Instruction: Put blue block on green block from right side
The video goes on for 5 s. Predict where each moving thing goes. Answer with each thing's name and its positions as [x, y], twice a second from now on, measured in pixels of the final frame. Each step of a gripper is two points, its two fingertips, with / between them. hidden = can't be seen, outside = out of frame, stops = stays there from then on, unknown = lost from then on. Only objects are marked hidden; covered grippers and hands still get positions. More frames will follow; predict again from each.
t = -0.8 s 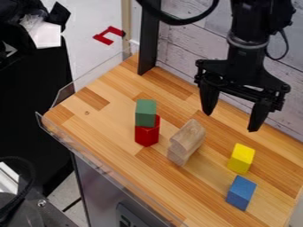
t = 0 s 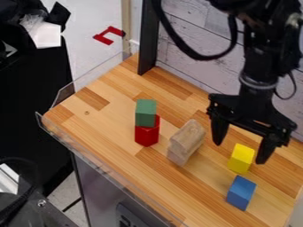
blue cube block: [241, 193] [241, 194] [242, 194] [240, 187] [232, 149] [223, 110] [195, 95] [166, 86] [158, 90] [154, 91] [151, 95]
black robot gripper: [217, 145]/[259, 163] [220, 164]/[259, 181] [223, 183]/[258, 200] [223, 191]/[255, 207] [214, 155]/[247, 166] [204, 119]/[238, 126] [178, 106]/[211, 109] [150, 98]/[182, 99] [143, 102]/[173, 103] [139, 103]/[169, 104] [136, 107]/[166, 108]

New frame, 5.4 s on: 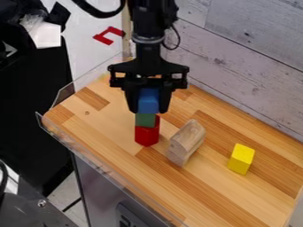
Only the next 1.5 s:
black robot gripper: [134, 112]/[163, 113] [131, 113]/[160, 114] [130, 112]/[159, 113] [127, 113]/[162, 112]

